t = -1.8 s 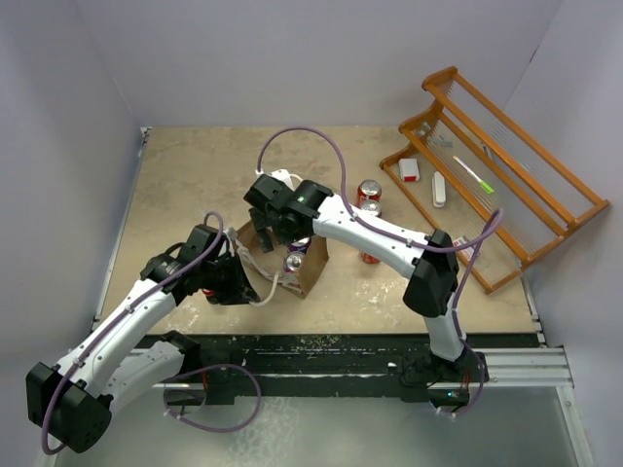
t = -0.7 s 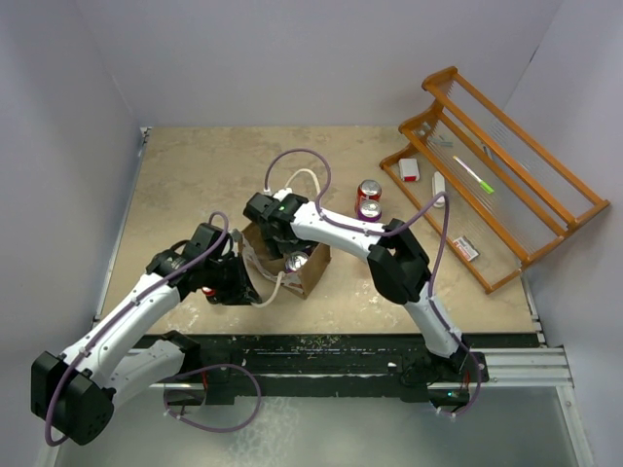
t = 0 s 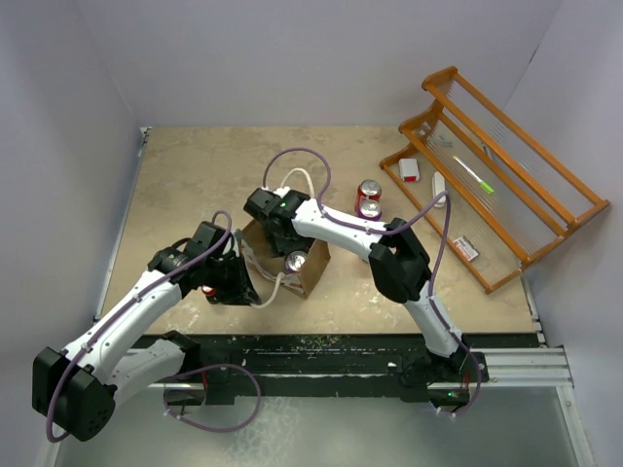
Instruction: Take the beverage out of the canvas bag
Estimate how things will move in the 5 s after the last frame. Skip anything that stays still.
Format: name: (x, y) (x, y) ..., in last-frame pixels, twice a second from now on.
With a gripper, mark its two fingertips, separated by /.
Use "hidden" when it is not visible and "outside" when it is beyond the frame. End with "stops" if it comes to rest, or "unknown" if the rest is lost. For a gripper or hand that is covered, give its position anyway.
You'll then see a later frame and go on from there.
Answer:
purple soda can: hidden (278, 235) (279, 226) (337, 246) (377, 275) (374, 271) stops
robot's right gripper: (285, 252)/(309, 244) (271, 238)/(296, 232) (265, 221)/(292, 217) (329, 240)/(357, 238) (372, 270)/(398, 278) (364, 268)/(389, 275) (364, 267)/(389, 274) (358, 260)/(392, 270) (359, 267)/(393, 278) (350, 234)/(387, 236) (272, 242)/(303, 223)

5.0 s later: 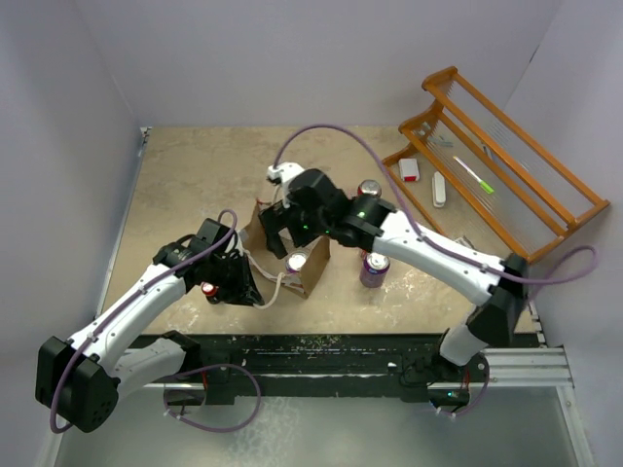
canvas bag: (283, 247) (285, 249) (287, 251) (287, 253) (288, 255) (288, 255) (293, 255) (299, 254) (304, 249) stops
purple soda can: (296, 266) (296, 267) (296, 269) (296, 270) (297, 270) (281, 251) (310, 264) (355, 296) (373, 303) (371, 298) (371, 297)
robot's left gripper: (261, 302)/(263, 302) (262, 303)/(263, 302) (261, 306)/(262, 306) (261, 307)/(262, 306) (262, 310)/(263, 309) (262, 314)/(263, 313) (265, 311)/(266, 310) (266, 312)/(267, 311) (263, 303)/(266, 302) (259, 302)/(268, 299) (246, 306)/(273, 296)
robot's right gripper: (270, 244)/(300, 224) (288, 267)/(315, 244) (294, 276)/(320, 254) (295, 276)/(314, 260) (291, 278)/(311, 263) (274, 244)/(298, 234) (310, 257)/(333, 251) (353, 293)/(379, 295) (366, 297)/(392, 298) (362, 293)/(387, 294) (358, 291)/(390, 292)

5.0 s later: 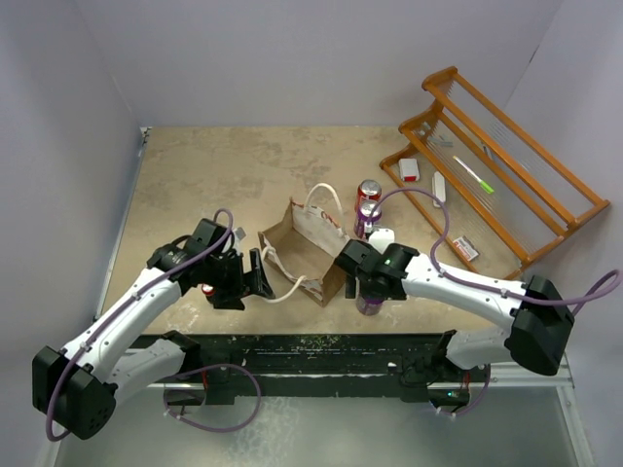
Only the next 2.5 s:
robot's left gripper: (246, 305)/(273, 296) (235, 290)/(266, 282) (223, 237)/(259, 234) (199, 160)/(239, 168) (117, 150)/(168, 155) (118, 152)/(170, 154)
robot's right gripper: (357, 291)/(391, 292) (351, 277)/(389, 277) (345, 234)/(386, 234) (400, 151)/(444, 155) (441, 163)/(481, 169) (411, 164)/(456, 167)

